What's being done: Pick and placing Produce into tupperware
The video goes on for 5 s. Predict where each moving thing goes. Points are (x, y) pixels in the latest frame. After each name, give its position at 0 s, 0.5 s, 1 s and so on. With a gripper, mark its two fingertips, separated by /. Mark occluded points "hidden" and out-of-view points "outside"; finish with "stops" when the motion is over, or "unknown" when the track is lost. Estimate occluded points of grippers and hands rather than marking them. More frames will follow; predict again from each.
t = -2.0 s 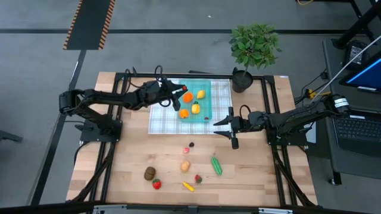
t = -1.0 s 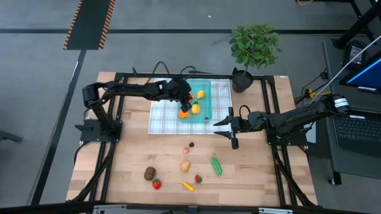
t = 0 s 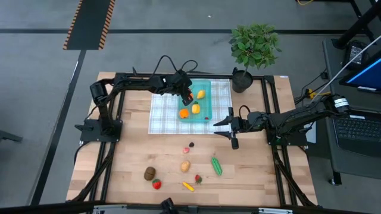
robot's left gripper: (189, 89)/(191, 92) (188, 88)/(191, 92) (188, 85)/(191, 90) (189, 100)/(190, 105) (174, 125)/(174, 130) (168, 137)/(168, 141) (166, 143)/(166, 146) (162, 153)/(161, 155) (160, 155)/(160, 156) stops
robot's right gripper: (214, 133)/(214, 126) (214, 133)/(214, 126) (214, 133)/(214, 126) (215, 134)/(215, 127) (218, 139)/(217, 132) (225, 147)/(226, 140) (225, 162)/(226, 154) (218, 166)/(222, 160) (217, 167)/(222, 163) (218, 170)/(223, 166) (215, 167)/(220, 163)

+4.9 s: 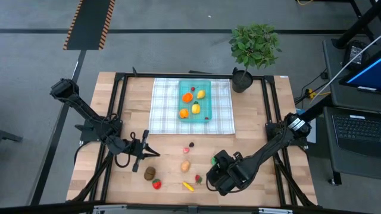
green cucumber: (217, 166) hidden hidden hidden hidden hidden hidden hidden (217, 139) (214, 135) (211, 131)
robot's right gripper: (216, 167)/(221, 163) (214, 167)/(219, 164) (214, 168)/(219, 165) (213, 167)/(218, 163) (212, 166)/(217, 162) (213, 165)/(218, 162) (213, 165)/(217, 162) (212, 155)/(216, 152) (213, 142)/(217, 138) (210, 140)/(212, 135) (209, 137)/(210, 131)

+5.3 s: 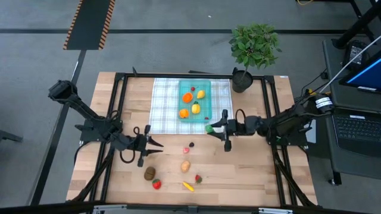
green cucumber: (210, 129) (209, 118) (212, 105) (209, 101) (204, 95) (200, 96) (200, 102) (199, 103) hidden hidden hidden
robot's left gripper: (164, 147)/(163, 151) (166, 140)/(166, 143) (169, 131)/(169, 132) (170, 125)/(170, 125) (170, 123)/(170, 124) (169, 123)/(169, 125) (169, 124)/(169, 125) (169, 124)/(169, 125) (169, 124)/(169, 125) (169, 125)/(169, 128) (168, 128)/(169, 131)
robot's right gripper: (207, 133)/(207, 127) (206, 122)/(207, 116) (208, 107)/(211, 102) (209, 103)/(211, 100) (201, 95)/(204, 93) (197, 99)/(201, 97) (197, 103)/(201, 102) (198, 105)/(203, 102) (192, 104)/(197, 101) (187, 106)/(190, 101) (184, 111)/(185, 107)

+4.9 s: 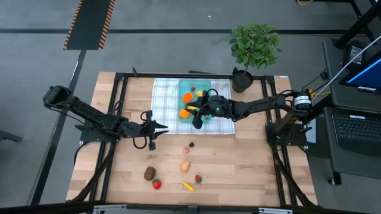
robot's left gripper: (168, 128)/(169, 131) (168, 131)/(168, 135) (168, 133)/(168, 135) (167, 133)/(167, 140) (165, 135)/(164, 147) (155, 135)/(157, 146) (150, 146)/(155, 156) (145, 162)/(154, 171) (142, 172)/(153, 178) (146, 176)/(156, 183) (146, 171)/(157, 177)
robot's right gripper: (185, 110)/(186, 105) (188, 114)/(190, 109) (203, 130)/(203, 125) (203, 132)/(203, 127) (203, 133)/(203, 128) (203, 132)/(203, 127) (203, 132)/(203, 127) (204, 136)/(204, 131) (204, 140)/(204, 134) stops

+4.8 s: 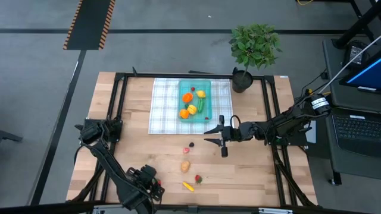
brown kiwi: hidden hidden hidden hidden hidden hidden hidden hidden hidden (169, 160) (176, 155)
robot's left gripper: (146, 174)/(156, 181) (143, 172)/(153, 178) (144, 170)/(155, 175) (148, 170)/(158, 175) (147, 170)/(157, 174) (148, 171)/(156, 175) (147, 170)/(155, 175) (161, 158)/(169, 164) (166, 156)/(173, 164) (169, 147)/(176, 155) (172, 141)/(179, 148)

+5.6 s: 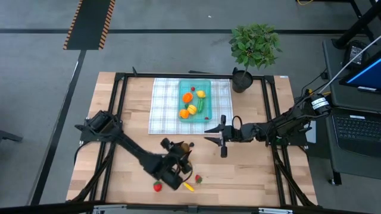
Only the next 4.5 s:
brown kiwi: (185, 149) (194, 137) (203, 126) (210, 114) (210, 101) (203, 95) hidden hidden hidden hidden
robot's left gripper: (185, 141)/(191, 149) (196, 132)/(201, 140) (207, 122)/(211, 131) (213, 109)/(217, 117) (212, 96)/(216, 104) (204, 91)/(207, 99) (194, 94)/(198, 102) (190, 96)/(193, 104) (189, 86)/(193, 93) (188, 81)/(193, 88)
robot's right gripper: (204, 138)/(204, 132) (206, 142)/(205, 137) (224, 133)/(224, 127) (228, 133)/(228, 128) stops

